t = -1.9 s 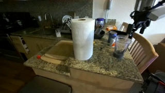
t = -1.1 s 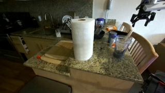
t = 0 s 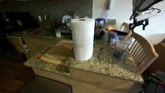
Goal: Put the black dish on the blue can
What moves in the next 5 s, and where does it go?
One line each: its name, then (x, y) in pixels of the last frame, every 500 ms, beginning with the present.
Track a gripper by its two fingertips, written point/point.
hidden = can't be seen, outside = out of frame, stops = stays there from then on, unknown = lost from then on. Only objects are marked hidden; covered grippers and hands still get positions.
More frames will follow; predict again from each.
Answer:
gripper: (143, 30)/(133, 32) (144, 24)/(135, 26) (145, 23)/(138, 24) (144, 26)/(139, 28) (138, 28)/(134, 29) (128, 27)/(123, 27) (127, 28)/(121, 28) (121, 34)/(114, 34) (124, 35)/(119, 36) (124, 35)/(120, 36) (117, 35)/(112, 34)

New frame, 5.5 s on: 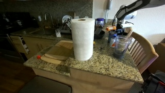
black plastic dish: (118, 34) (118, 34) (119, 33) (119, 33) (115, 28) (111, 21) (113, 18) (117, 27) (120, 30) (115, 29) (110, 30)
gripper: (120, 37)/(115, 38) (119, 37)/(115, 38) (117, 37)/(115, 37) (115, 36)/(115, 36) (111, 29)/(110, 29) (107, 20)/(107, 20) (109, 17)/(109, 17) (113, 28)/(113, 28) (117, 32)/(117, 33) (110, 33)/(110, 33) (107, 33)/(107, 33)

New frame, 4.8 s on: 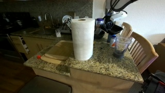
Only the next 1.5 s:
black plastic dish: (112, 29) (108, 32) (105, 35) (103, 37)
gripper: (108, 33)/(107, 33) (109, 33)/(106, 34) (111, 27)/(104, 27) (112, 8)/(104, 4)

